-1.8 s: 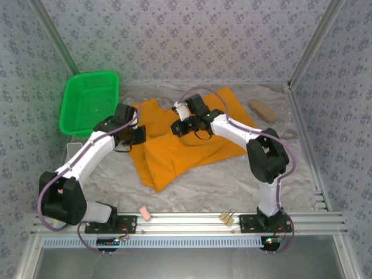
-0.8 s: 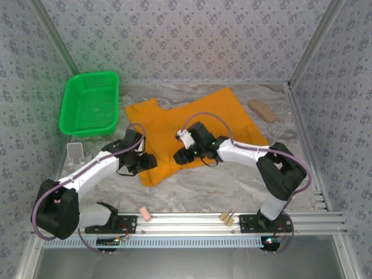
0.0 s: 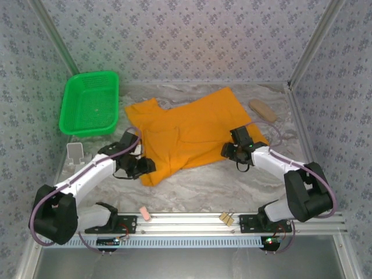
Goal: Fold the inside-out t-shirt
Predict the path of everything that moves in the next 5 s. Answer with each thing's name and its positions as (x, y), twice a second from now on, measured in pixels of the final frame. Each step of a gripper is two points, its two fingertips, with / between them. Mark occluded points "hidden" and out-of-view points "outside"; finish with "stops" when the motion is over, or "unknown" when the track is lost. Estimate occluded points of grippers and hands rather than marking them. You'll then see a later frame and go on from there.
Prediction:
orange t-shirt: (193, 133) (193, 133) (190, 134) (190, 137) (190, 139) (190, 141) (190, 142) (189, 144) (187, 146) stops
robot's left gripper: (146, 174)/(154, 171) (147, 184)/(150, 183) (139, 178)/(140, 178) (133, 191)/(142, 185) (133, 186)/(134, 186) (131, 181)/(131, 181) (126, 178)/(137, 171) (135, 183)/(145, 179) (126, 187)/(140, 178) (128, 191)/(140, 181) (126, 190)/(140, 180)
robot's right gripper: (225, 152)/(236, 155) (242, 150)/(250, 155) (251, 147)/(251, 147) (255, 147)/(260, 151) (259, 151)/(259, 151) (267, 150)/(267, 150) (244, 136)/(251, 139) (173, 131)/(182, 129) (141, 144)/(150, 142) (140, 141)/(140, 141) (143, 130)/(145, 130)

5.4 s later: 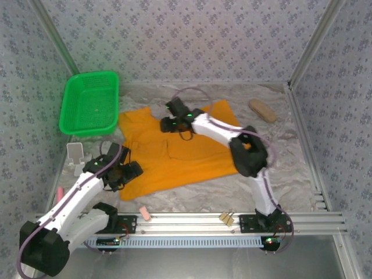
orange t-shirt: (185, 149) (185, 150) (191, 150) (199, 151) (199, 151) (199, 151) (199, 151) (199, 148) (201, 150) (204, 157) (206, 161)
robot's left gripper: (123, 183)/(138, 173) (129, 162)/(142, 156) (138, 150)/(150, 147) (143, 111)/(157, 107) (136, 117)/(150, 113) (139, 113)/(150, 110) (145, 113)/(149, 111) (157, 104)/(157, 104) (159, 97)/(159, 97) (162, 119)/(162, 119) (141, 140)/(157, 153)
robot's right gripper: (164, 127)/(173, 126) (235, 145)/(244, 148) (258, 159)/(260, 161) (262, 158)/(270, 165) (254, 114)/(265, 116) (245, 116)/(253, 112) (246, 116)/(246, 116) (245, 110)/(245, 110) (250, 116)/(250, 116) (250, 122)/(251, 122) (261, 136)/(270, 133)

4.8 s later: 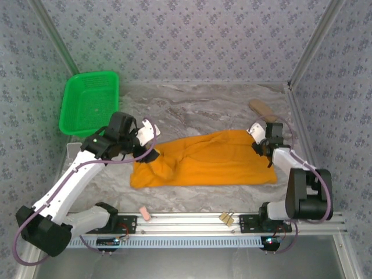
orange t-shirt: (206, 161) (206, 161) (205, 160) (201, 158) (198, 155) stops
robot's left gripper: (151, 140)/(158, 152) (130, 143)/(149, 143) (133, 153)/(144, 147) (138, 148)/(140, 147) (131, 139)/(137, 135) (131, 149)/(140, 142) (133, 144)/(141, 138) (173, 128)/(183, 133) (176, 139)/(184, 147) (177, 138)/(177, 138) (156, 128)/(165, 131)
robot's right gripper: (257, 143)/(262, 139) (239, 133)/(248, 128) (176, 159)/(175, 149) (165, 155)/(165, 155) (163, 122)/(163, 122) (165, 110)/(166, 110) (182, 112)/(184, 112) (214, 115)/(222, 117) (253, 151)/(261, 156) (238, 139)/(245, 144) (189, 134)/(194, 138)

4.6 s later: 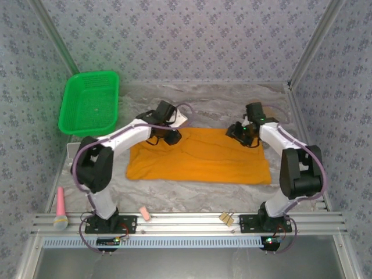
robot's left gripper: (173, 134)/(177, 138) (152, 127)/(162, 129) (136, 150)/(146, 148) (144, 158)/(153, 153) (142, 156)/(151, 150) (142, 159)/(151, 154) (145, 156)/(154, 150) (152, 148)/(166, 135) (157, 150)/(167, 136) (156, 145)/(158, 141) (137, 131)/(138, 131)
robot's right gripper: (228, 136)/(235, 140) (184, 132)/(189, 136) (184, 137)/(184, 137) (180, 131)/(182, 134) (183, 138)/(186, 143) (181, 135)/(182, 136) (178, 133)/(178, 134) (172, 132)/(172, 133) (174, 137)/(174, 137) (175, 136)/(175, 137) (155, 154)/(158, 158)

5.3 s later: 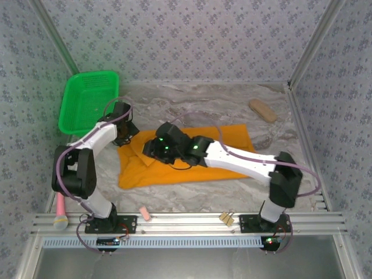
orange t-shirt: (189, 155) (189, 155) (189, 156) (189, 157) (190, 158) (190, 158) (191, 158) (192, 159) (192, 160) stops
robot's left gripper: (124, 140)/(133, 133) (127, 171)/(138, 161) (138, 163)/(146, 155) (143, 156)/(143, 156) (133, 155)/(133, 155) (122, 183)/(131, 175) (138, 168)/(149, 163) (136, 176)/(146, 171) (134, 179)/(144, 174) (135, 180)/(145, 174) (133, 182)/(142, 177)
robot's right gripper: (145, 151)/(153, 155) (172, 133)/(179, 131) (160, 134)/(167, 132) (166, 137)/(166, 137) (162, 144)/(163, 144) (177, 155)/(185, 155) (237, 138)/(244, 142) (242, 144)/(243, 144) (253, 129)/(253, 129) (254, 135)/(254, 135) (248, 155)/(249, 156)

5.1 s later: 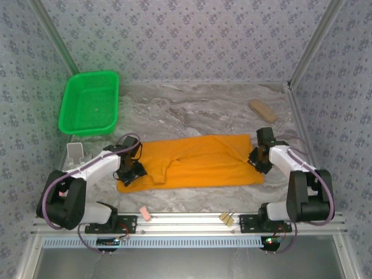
orange t-shirt: (192, 163) (192, 163) (192, 163) (193, 162) (193, 162) (193, 160) (195, 155) (198, 150) (196, 150) (190, 151) (193, 153)
robot's left gripper: (133, 182)/(142, 176) (132, 182)/(143, 177) (132, 183)/(142, 178) (131, 183)/(141, 178) (131, 184)/(142, 179) (137, 174)/(146, 172) (154, 181)/(163, 180) (168, 174)/(179, 174) (162, 171)/(172, 173) (200, 184)/(208, 184) (197, 154)/(208, 164)
robot's right gripper: (252, 163)/(256, 167) (249, 147)/(255, 151) (247, 154)/(247, 154) (257, 135)/(257, 135) (256, 145)/(260, 148) (234, 139)/(239, 142) (226, 120)/(230, 123) (225, 102)/(233, 105) (228, 120)/(237, 123) (191, 104)/(199, 105) (207, 99)/(217, 100)

